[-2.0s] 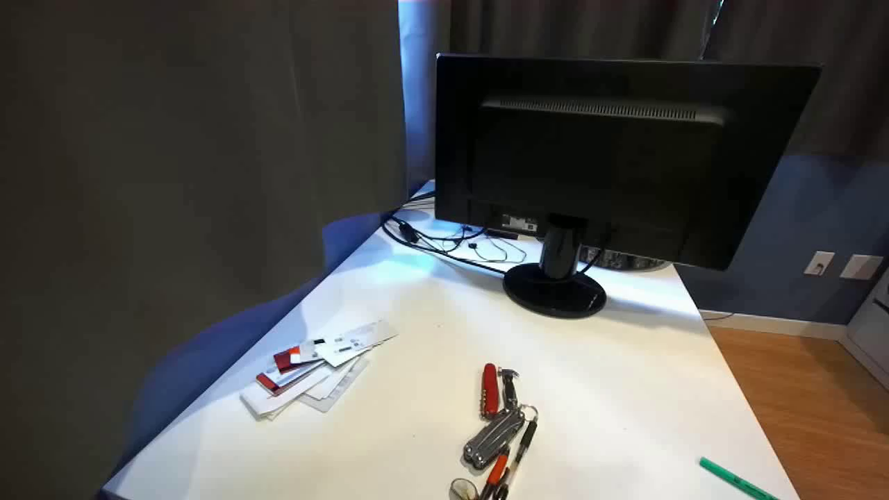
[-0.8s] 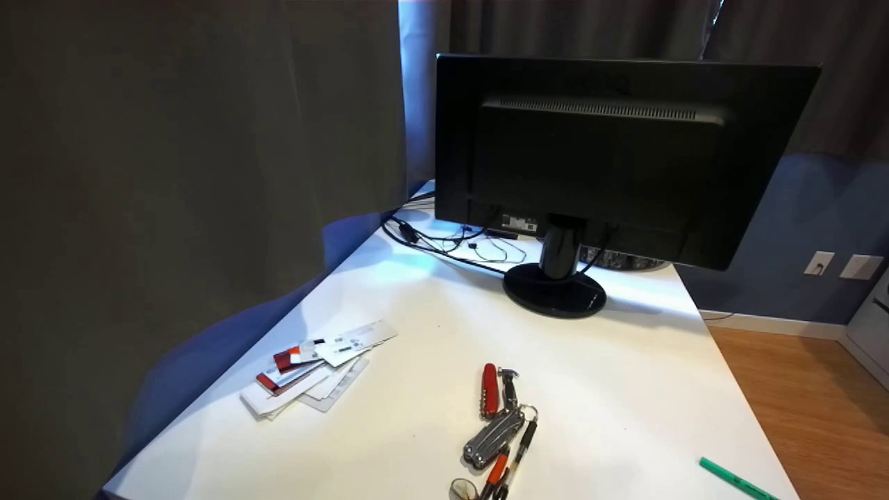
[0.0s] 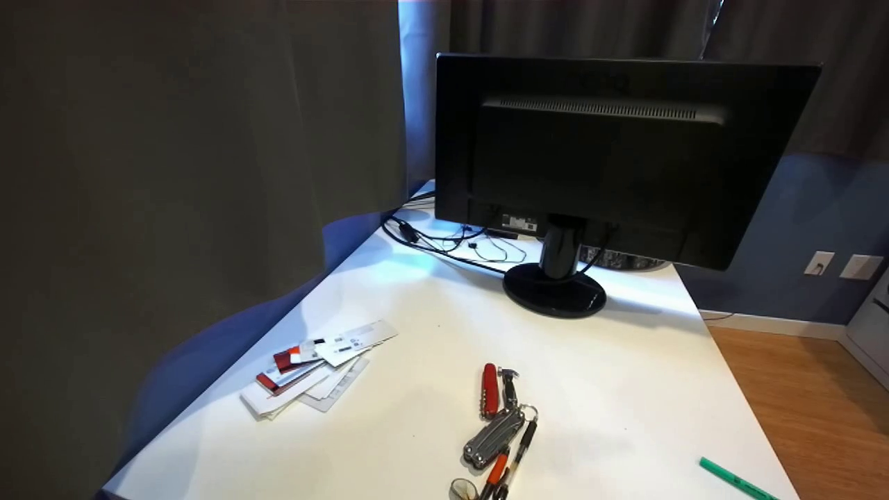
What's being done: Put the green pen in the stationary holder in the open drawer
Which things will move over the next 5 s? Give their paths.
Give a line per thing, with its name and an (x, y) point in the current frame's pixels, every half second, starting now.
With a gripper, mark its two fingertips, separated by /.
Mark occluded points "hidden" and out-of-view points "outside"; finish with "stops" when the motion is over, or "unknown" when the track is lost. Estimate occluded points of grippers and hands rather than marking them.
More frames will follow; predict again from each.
gripper: outside (861, 257)/(831, 297) (842, 258)/(814, 296) (843, 260)/(815, 299) (832, 333)/(828, 378) (812, 408)/(835, 471) (809, 406)/(834, 468) (755, 419)/(786, 481) (748, 437)/outside (727, 430)/(751, 492) (721, 447)/(734, 488)

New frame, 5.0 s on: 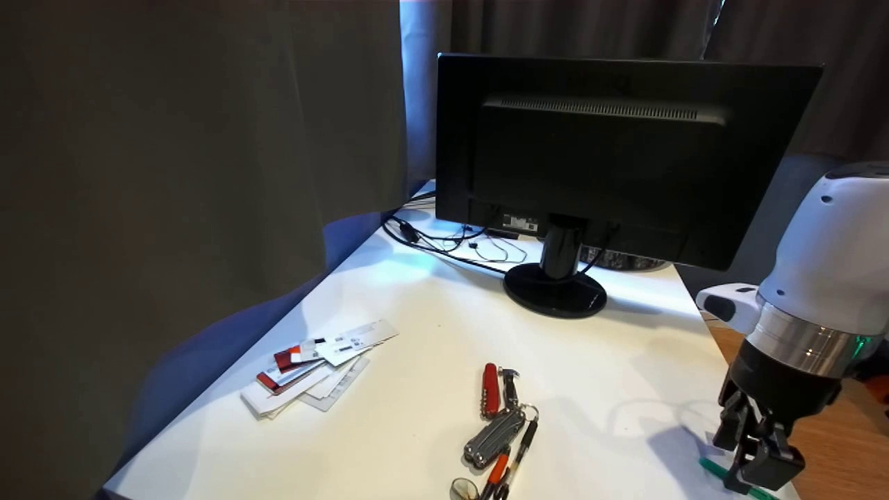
green pen: (750, 486) (763, 480) (777, 483) (784, 480) (789, 475) (794, 471) (817, 480) (840, 490) hidden hidden hidden
gripper: (721, 447)/(734, 488) (728, 466)/(731, 474) (742, 472)/(746, 480) (757, 457)/(762, 465) (762, 459)/(768, 468) (762, 457)/(768, 466) (783, 458)/(789, 466) (816, 470)/(822, 479) (843, 491)/outside outside outside

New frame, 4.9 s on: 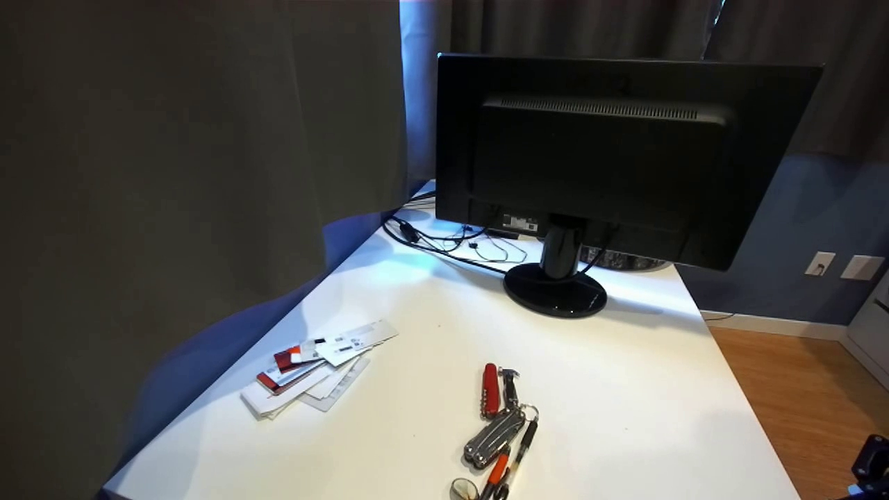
gripper: outside outside outside outside outside outside outside outside outside (792, 492)/outside (796, 466)/outside

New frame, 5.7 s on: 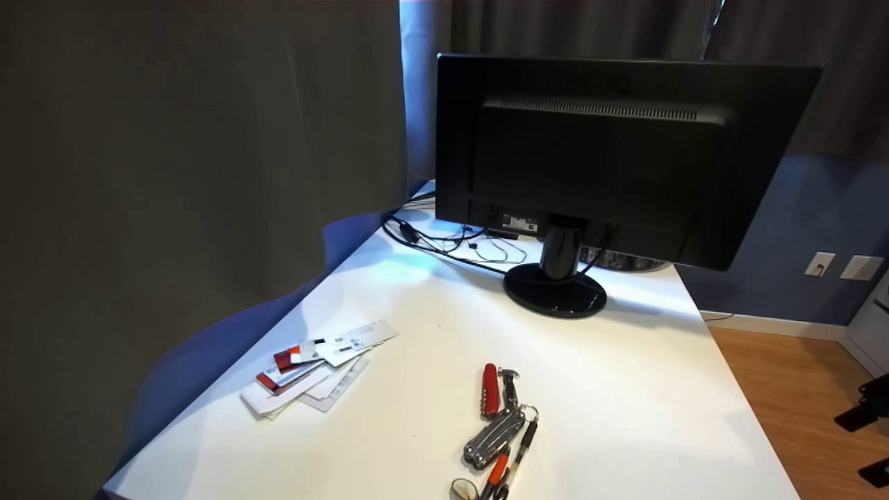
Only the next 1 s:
gripper: (837, 426)/(864, 476) (874, 424)/outside outside

